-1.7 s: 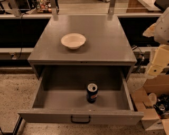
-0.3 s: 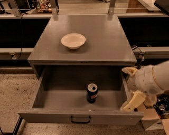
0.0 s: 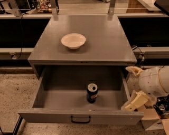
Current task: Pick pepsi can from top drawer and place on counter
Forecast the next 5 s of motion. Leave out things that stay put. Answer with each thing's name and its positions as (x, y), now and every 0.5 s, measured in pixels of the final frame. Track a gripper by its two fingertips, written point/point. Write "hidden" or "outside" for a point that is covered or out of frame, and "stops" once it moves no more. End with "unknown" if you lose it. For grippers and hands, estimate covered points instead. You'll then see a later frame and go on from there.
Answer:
blue pepsi can: (92, 93) (92, 93) (92, 93) (92, 93) (92, 93) (92, 92) (93, 92) (95, 88) (100, 79) (110, 67) (112, 56)
robot gripper: (122, 109)/(126, 68) (113, 108)/(117, 70) (104, 106)/(110, 71) (95, 103)/(103, 71) (91, 100)/(99, 74) (89, 97)/(96, 78) (87, 94)/(93, 82) (89, 89)/(96, 78) (94, 81)/(101, 68) (104, 70)/(111, 55) (108, 57)/(115, 44)

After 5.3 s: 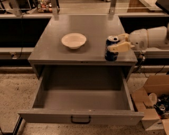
blue pepsi can: (112, 49) (111, 34) (116, 21) (110, 22) (105, 24) (103, 23) (101, 22) (100, 22) (98, 22) (98, 24) (98, 25)
robot gripper: (108, 48)/(115, 37) (106, 32)/(114, 23) (111, 18)/(119, 10) (106, 20)/(113, 13) (100, 22)/(108, 15) (98, 21)/(105, 15) (95, 20)/(103, 15) (94, 19)/(102, 15) (93, 20)/(100, 15) (91, 21)/(101, 14) (89, 23)/(102, 14)

